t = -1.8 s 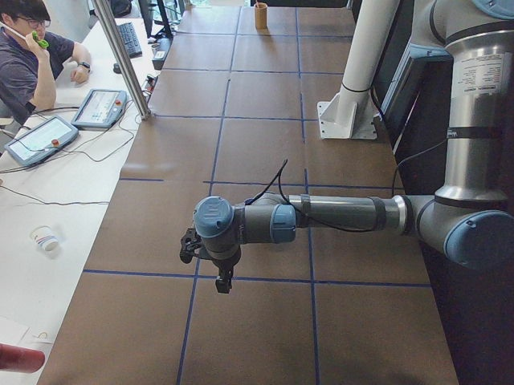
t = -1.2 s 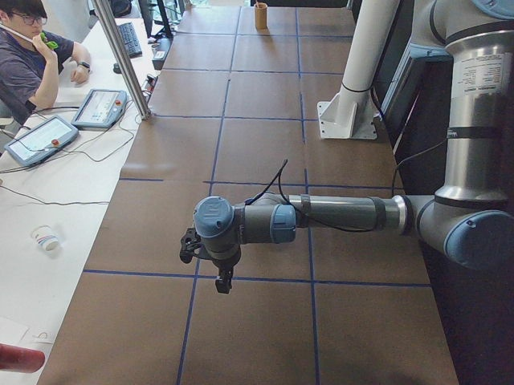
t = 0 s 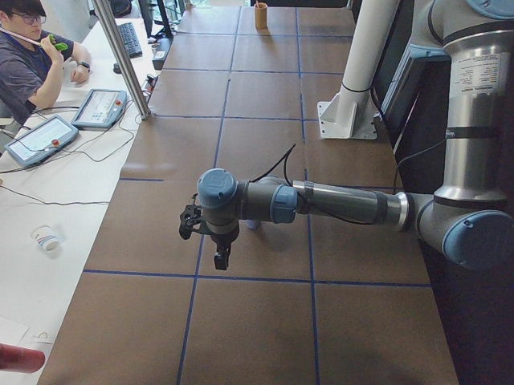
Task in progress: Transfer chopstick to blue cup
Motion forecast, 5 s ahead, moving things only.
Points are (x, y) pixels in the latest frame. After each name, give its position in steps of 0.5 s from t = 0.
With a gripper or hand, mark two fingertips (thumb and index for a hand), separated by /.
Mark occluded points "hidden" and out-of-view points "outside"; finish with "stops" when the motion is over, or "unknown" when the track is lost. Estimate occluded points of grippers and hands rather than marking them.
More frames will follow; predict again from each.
blue cup: (253, 215) (253, 215) (253, 215) (253, 215) (253, 215) (254, 214) (254, 201) (254, 149) (253, 111) (255, 108) (257, 107)
hand on the left: (49, 37)/(55, 40) (54, 40)/(60, 42) (59, 43)/(65, 44) (60, 43)/(65, 45) (57, 42)/(62, 45) (49, 40)/(55, 43) (44, 38)/(50, 42) (48, 38)/(53, 41) (48, 37)/(53, 40) (39, 33)/(44, 38) (35, 32)/(40, 38)
robot's left gripper: (226, 267)/(231, 239) (242, 226)/(243, 202) (250, 225)/(249, 203) (251, 232)/(250, 210) (256, 232)/(255, 210) (256, 228)/(256, 219) (258, 209)/(258, 208) (249, 153)/(248, 152) (260, 109)/(259, 109) stops

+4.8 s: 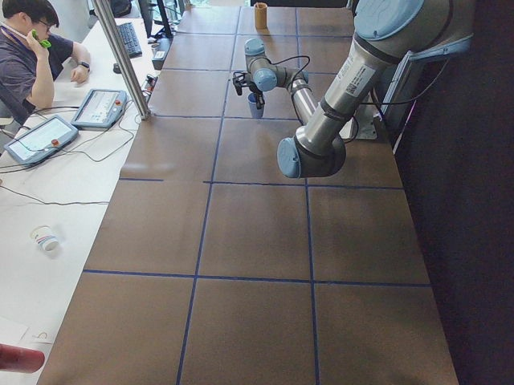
hand on the left: (33, 31)/(39, 38) (38, 33)/(43, 38) (43, 35)/(48, 38) (47, 37)/(51, 39) (51, 38)/(55, 41) (54, 39)/(59, 42) (58, 40)/(62, 43) (61, 41)/(65, 44) (59, 40)/(63, 43) (52, 39)/(57, 42) (45, 37)/(50, 40)
robot's left gripper: (260, 109)/(260, 109) (263, 110)/(263, 109) (263, 115)/(261, 107) (261, 113)/(256, 99) (263, 112)/(258, 96) (261, 115)/(256, 99) stops

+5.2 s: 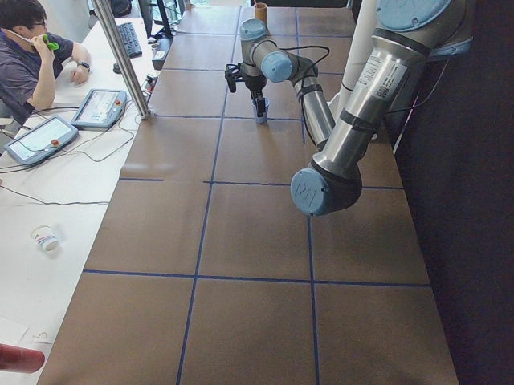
pink chopstick: (259, 9) (259, 8) (259, 7) hidden hidden hidden hidden (237, 51) (246, 69) (256, 87) (258, 95)
hand on the left: (42, 36)/(47, 39) (49, 39)/(54, 42) (56, 41)/(61, 44) (62, 43)/(67, 46) (67, 45)/(72, 48) (71, 47)/(76, 49) (73, 49)/(78, 50) (74, 50)/(79, 51) (74, 50)/(79, 51) (74, 50)/(79, 51) (66, 47)/(71, 49)
robot's left gripper: (261, 117)/(255, 101) (261, 117)/(256, 101) (261, 117)/(256, 101) (261, 117)/(256, 101) (261, 118)/(256, 102) (254, 128)/(252, 112) (237, 151)/(239, 134) (222, 181)/(228, 162) (215, 195)/(222, 175) stops
robot's right gripper: outside outside outside outside outside outside (221, 12)/(222, 12) (230, 41)/(230, 40) (244, 63)/(243, 62) (253, 74)/(252, 73) (256, 78)/(255, 73)

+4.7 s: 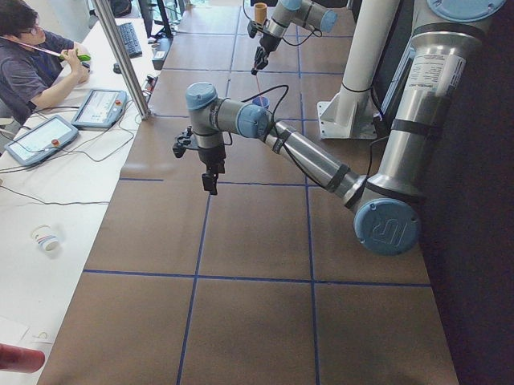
hand on the left: (74, 50)/(79, 51) (62, 46)/(67, 48) (50, 42)/(55, 45) (46, 40)/(52, 43) (50, 40)/(55, 43) stops
robot's left gripper: (215, 194)/(222, 175) (216, 193)/(223, 174) (213, 195)/(220, 175) (200, 221)/(210, 198) (214, 261)/(225, 234) (221, 272)/(231, 245) (223, 275)/(233, 247) (225, 276)/(234, 248) (228, 280)/(236, 252) (230, 286)/(238, 257) (233, 292)/(239, 263)
robot's right gripper: (254, 76)/(254, 74) (257, 79)/(255, 71) (254, 64)/(253, 54) (240, 29)/(237, 20) (234, 9)/(229, 2) (240, 4)/outside (249, 8)/(247, 3) (256, 3)/outside stops

